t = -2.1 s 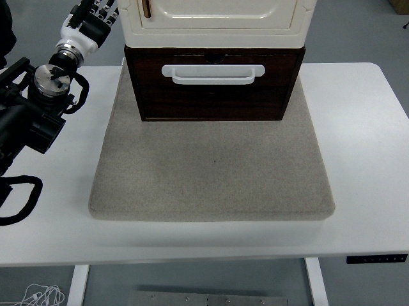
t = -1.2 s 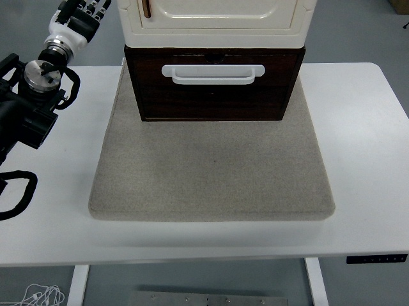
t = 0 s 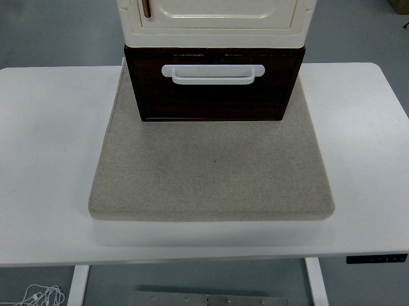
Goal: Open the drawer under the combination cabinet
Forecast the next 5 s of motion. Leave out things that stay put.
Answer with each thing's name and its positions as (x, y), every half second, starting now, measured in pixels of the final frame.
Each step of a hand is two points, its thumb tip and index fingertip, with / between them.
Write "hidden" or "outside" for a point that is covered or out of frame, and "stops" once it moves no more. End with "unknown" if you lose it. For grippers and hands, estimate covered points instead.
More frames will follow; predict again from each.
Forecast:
left robot hand: outside outside (249, 71)/(293, 2) (227, 109)/(257, 59) (219, 108)/(239, 62) (214, 106)/(230, 63) (212, 108)/(228, 66) (211, 111)/(227, 69) (212, 114)/(228, 73) (212, 118)/(231, 77) (214, 125)/(237, 84)

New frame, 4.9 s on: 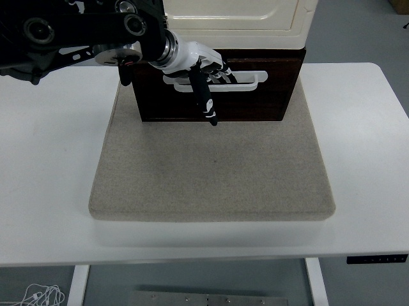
left robot hand: (214, 124)/(236, 83) (215, 129)/(242, 90) (215, 132)/(246, 95) (217, 136)/(253, 100) (241, 120)/(283, 81) outside outside outside outside outside (40, 6)/(67, 0)

